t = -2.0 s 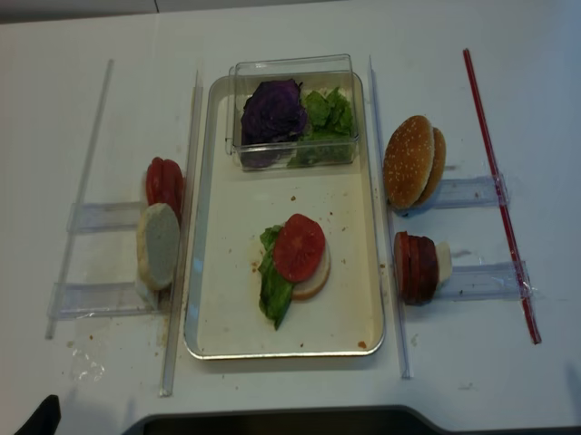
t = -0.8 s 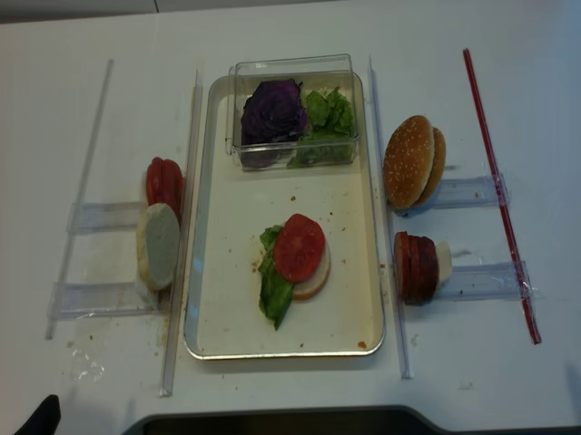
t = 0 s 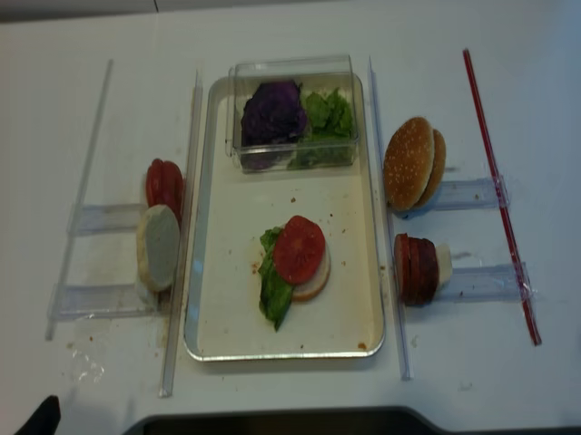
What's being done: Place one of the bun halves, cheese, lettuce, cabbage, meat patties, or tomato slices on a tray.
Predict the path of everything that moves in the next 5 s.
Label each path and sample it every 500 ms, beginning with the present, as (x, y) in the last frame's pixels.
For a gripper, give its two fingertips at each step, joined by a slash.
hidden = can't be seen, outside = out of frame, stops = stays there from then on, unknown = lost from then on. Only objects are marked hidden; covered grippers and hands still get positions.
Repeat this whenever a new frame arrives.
robot's right gripper: outside outside outside (547, 252)/outside (495, 275)/(536, 271) (467, 239)/(507, 233) (412, 241)/(453, 234) (385, 236)/(418, 232) (384, 236)/(415, 232) (383, 245)/(413, 242) (390, 248)/(410, 245)

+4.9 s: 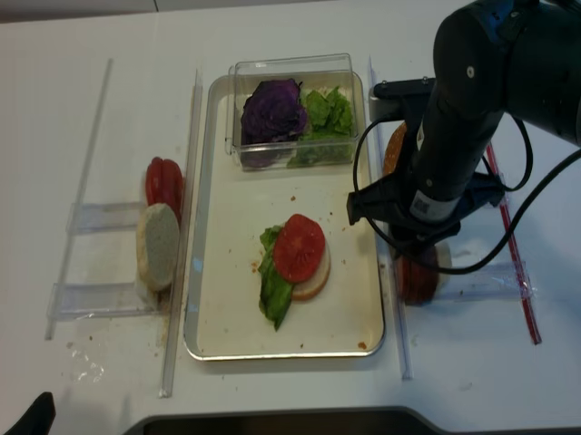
round pink meat slice: (402, 266) (402, 266) (403, 266) (403, 267) (402, 268) (401, 270) (395, 265) (388, 259) (381, 246) (370, 235) (356, 230)
robot's right gripper: (388, 248)/(411, 245) (397, 250)/(408, 248) (397, 252)/(405, 250) (398, 256)/(406, 253) (400, 251)/(408, 249) (393, 256)/(400, 254) (393, 246)/(401, 244) (383, 242)/(390, 240) (372, 227)/(379, 224) (362, 227)/(369, 224) (347, 209)/(353, 208)

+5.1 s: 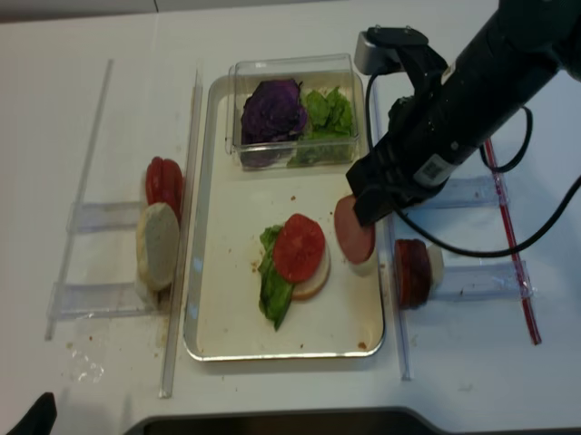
round pink meat slice: (354, 229) (321, 252) (305, 262) (308, 229) (303, 223) (293, 213) (294, 231) (294, 232) (294, 241) (294, 249) (295, 249)
robot's right gripper: (342, 215)/(348, 213) (299, 236)/(305, 235) (283, 236)/(287, 236) (290, 207)/(294, 209) (287, 206)/(292, 209) (272, 190)/(276, 193) (276, 211)/(280, 214) (276, 211)/(280, 214) (275, 222)/(279, 224) (276, 228)/(279, 230) (265, 221)/(290, 237)

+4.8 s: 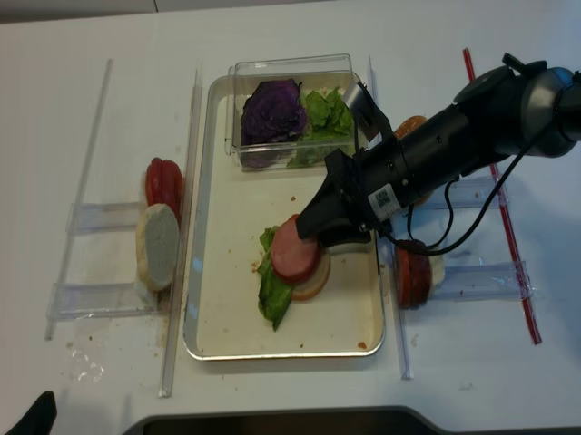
robot's right gripper: (269, 224)/(286, 234) (264, 220)/(290, 238) (274, 218)/(302, 230) (287, 177)/(319, 182) (322, 132)/(358, 129) (389, 123)/(429, 112) (439, 114)/(482, 99) (514, 81)/(562, 74) (575, 34)/outside outside outside

